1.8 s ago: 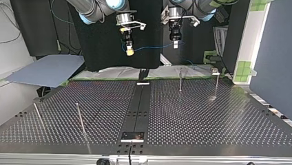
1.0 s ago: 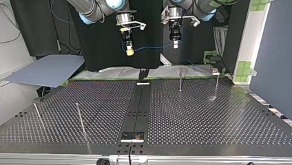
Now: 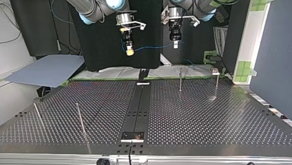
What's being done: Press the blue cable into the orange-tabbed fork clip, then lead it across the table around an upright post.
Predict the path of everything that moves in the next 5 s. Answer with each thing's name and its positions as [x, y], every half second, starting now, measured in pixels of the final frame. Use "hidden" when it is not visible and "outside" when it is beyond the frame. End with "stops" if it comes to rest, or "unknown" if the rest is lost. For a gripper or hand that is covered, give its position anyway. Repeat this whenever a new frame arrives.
robot's left gripper: [176, 48] [176, 48] [176, 48] [176, 48] [176, 48] [176, 48] [176, 47] [173, 44] [170, 41] [173, 43] [177, 48]
robot's right gripper: [131, 53] [131, 53] [131, 53] [131, 53] [131, 53] [131, 53] [130, 53] [137, 49] [138, 44] [135, 53] [136, 60]

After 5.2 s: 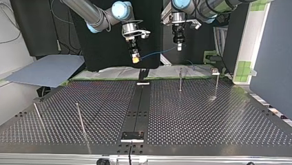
blue cable: [166, 51] [170, 54] [172, 57] [172, 60] [171, 62] [172, 64] [174, 65] [175, 66] [174, 68] [174, 69] [173, 71]
robot's left gripper: [179, 50] [186, 54] [190, 57] [184, 60] [183, 63] [186, 66] [188, 68] [190, 70] [190, 72] [189, 75] [189, 77]
robot's right gripper: [137, 60] [139, 61] [140, 64] [140, 67] [138, 68] [141, 67] [143, 68] [143, 69] [142, 70] [141, 71] [140, 72]

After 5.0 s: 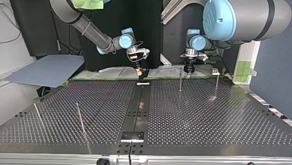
blue cable: [173, 71] [172, 73] [172, 74] [172, 74] [173, 73] [176, 71] [180, 69] stops
robot's left gripper: [189, 77] [190, 79] [192, 81] [196, 82] [195, 80] [194, 75] [190, 67] [188, 65] [189, 66] [187, 66] [185, 66]
robot's right gripper: [140, 72] [136, 76] [133, 78] stops

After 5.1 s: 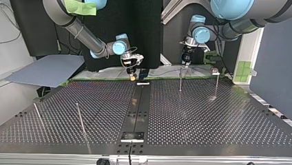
robot's left gripper: [185, 66] [183, 65] [178, 65] [172, 63] [173, 68] [171, 70] [171, 74] [172, 76] stops

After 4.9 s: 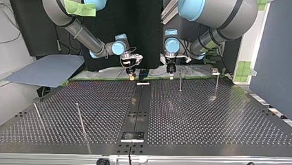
blue cable: [179, 70] [178, 70] [178, 71] [175, 73] [169, 79] [163, 85] [159, 90] [155, 98] [150, 105] [145, 110] [140, 114]
robot's left gripper: [171, 77] [170, 80] [170, 80] [165, 82] [162, 86] [162, 90] [161, 94] [156, 103] [153, 109] [148, 115] [144, 119]
robot's right gripper: [133, 77] [133, 77] [133, 77] [131, 84] [130, 92] [128, 101] [124, 102] [117, 108] [109, 114] [104, 117] [96, 120]

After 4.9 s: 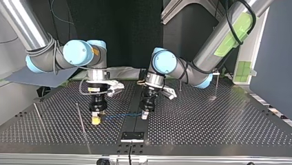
blue cable: [141, 113] [136, 118] [131, 122] [127, 126] [123, 128] [118, 127] [111, 125] [104, 123] [107, 120] [110, 117] [110, 116]
robot's left gripper: [145, 119] [141, 121] [139, 124] [136, 128] [132, 131] [128, 133] [123, 133] [118, 129] [119, 124] [121, 122] [122, 120]
robot's right gripper: [98, 119] [87, 123] [76, 126] [70, 127] [63, 127] [57, 126] [48, 125] [40, 122] [45, 115] [57, 106] [64, 101]

